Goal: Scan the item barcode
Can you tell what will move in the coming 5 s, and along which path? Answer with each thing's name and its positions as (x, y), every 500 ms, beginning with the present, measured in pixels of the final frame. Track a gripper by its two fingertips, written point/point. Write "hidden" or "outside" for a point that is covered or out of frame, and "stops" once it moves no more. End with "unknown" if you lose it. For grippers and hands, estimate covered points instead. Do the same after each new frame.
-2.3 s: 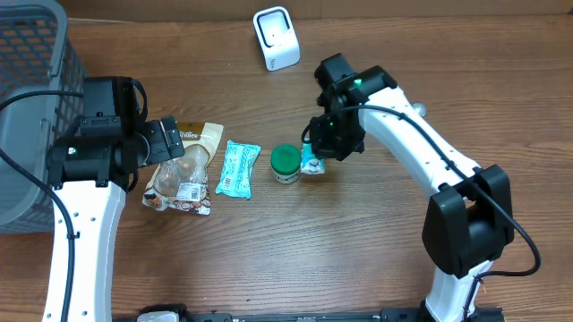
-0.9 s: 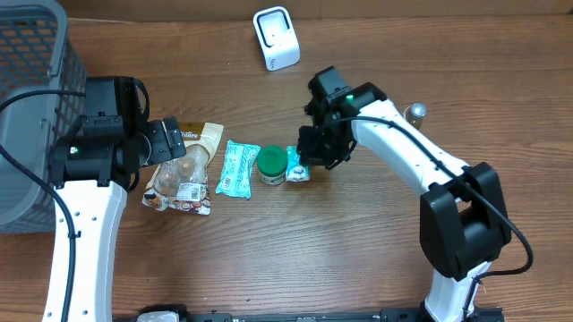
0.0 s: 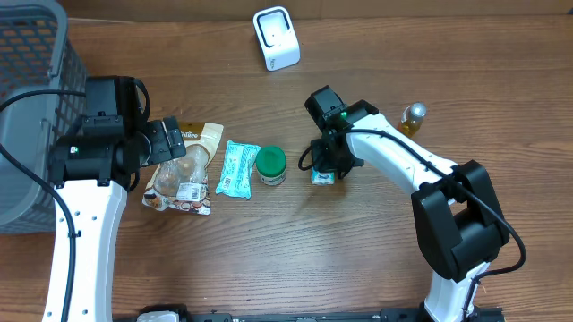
small teal tissue pack: (323, 168) (323, 168) (323, 168) (323, 168) (323, 168) (322, 160) (319, 146) (310, 158) (310, 161) (298, 167) (298, 167)
robot's right gripper: (328, 166)/(333, 165) (318, 147)/(332, 146) (307, 172)/(317, 170) (311, 167)/(320, 166) (313, 170)/(324, 169) (326, 169)/(326, 169) (320, 144)/(320, 144) (312, 156)/(312, 156) (312, 159)/(312, 159) (314, 161)/(318, 163) (303, 163)/(310, 165)

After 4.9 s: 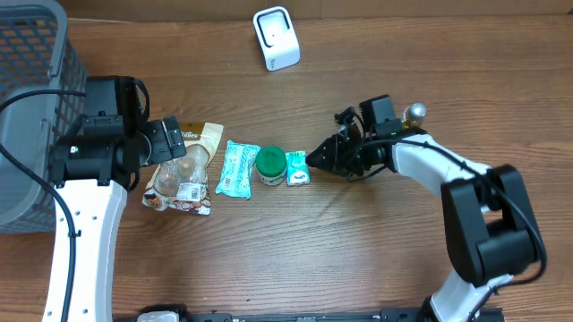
small teal tissue pack: (298, 167) (297, 168) (300, 169) (305, 171) (314, 171) (315, 172) (315, 171) (314, 170) (316, 164) (319, 152) (317, 154)
robot's right gripper: (308, 162)/(315, 165) (298, 168)/(298, 168) (303, 165)/(303, 165) (310, 171)/(310, 171) (316, 153)/(324, 152) (302, 172)/(314, 168) (304, 170)/(314, 166) (308, 174)/(317, 169) (317, 169)/(318, 168) (326, 137)/(326, 137) (313, 157)/(313, 157)

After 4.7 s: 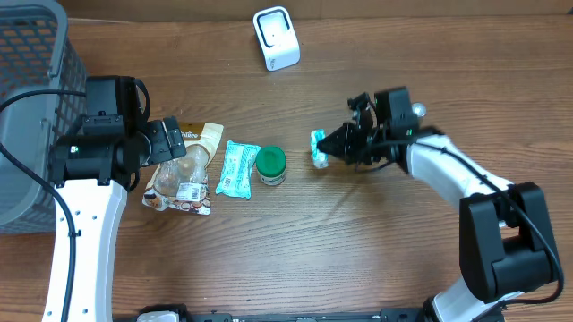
small teal tissue pack: (319, 148) (315, 159) (312, 169) (314, 169) (315, 170) (315, 170) (315, 170) (315, 170) (316, 170) (316, 170) (321, 170)
robot's right gripper: (320, 147)/(320, 147) (315, 166)/(315, 166) (313, 166)/(316, 169) (308, 161)/(323, 172) (314, 150)/(338, 163) (312, 147)/(347, 154) (297, 166)/(336, 169) (303, 161)/(329, 163) (309, 166)/(327, 169) (312, 167)/(324, 169) (319, 166)/(327, 166)

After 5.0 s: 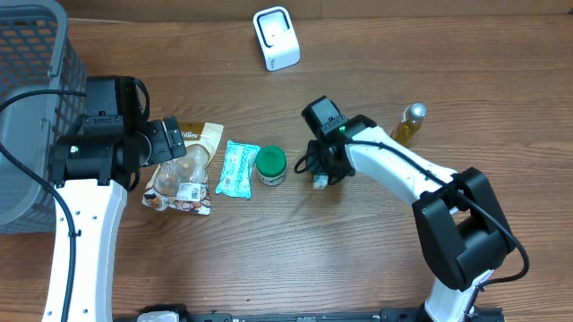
robot's right gripper: (319, 167)/(327, 168) (320, 162)/(339, 163) (320, 167)/(340, 168) (319, 170)/(336, 171) (323, 170)/(334, 171) (319, 174)/(337, 174) (326, 175)/(330, 175) (321, 171)/(335, 171) (320, 167)/(336, 167) (324, 155)/(333, 155) (316, 154)/(342, 153)

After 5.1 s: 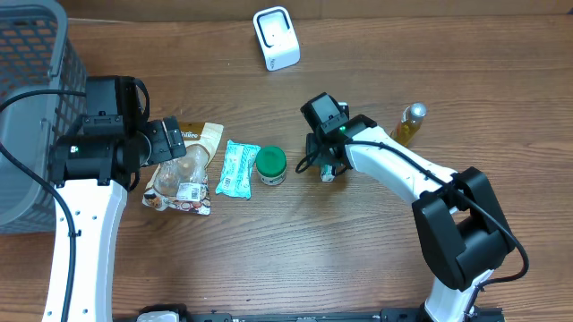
small teal tissue pack: (328, 163) (328, 163) (328, 163) (328, 163) (328, 163) (313, 165) (309, 165) stops
robot's right gripper: (315, 151)/(342, 151) (333, 135)/(361, 137) (351, 156)/(361, 157) (349, 161)/(349, 161) (343, 164)/(343, 164) (329, 164)/(329, 164) (319, 160)/(334, 162) (319, 159)/(331, 159) (314, 167)/(325, 168) stops

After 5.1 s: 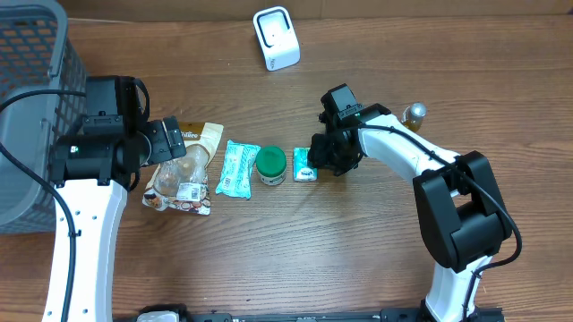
small teal tissue pack: (305, 164) (304, 163) (304, 163) (306, 163) (311, 158) (321, 148) (325, 154) (335, 147) (339, 132) (337, 58) (309, 15)
robot's right gripper: (311, 164)/(321, 165) (311, 161)/(321, 162) (310, 160)/(321, 161) (311, 161)/(318, 162) (314, 165)/(314, 165) (330, 147)/(330, 147) (332, 152)/(332, 152) (332, 152)/(332, 152) (347, 130)/(347, 130) (355, 49)/(355, 49) outside

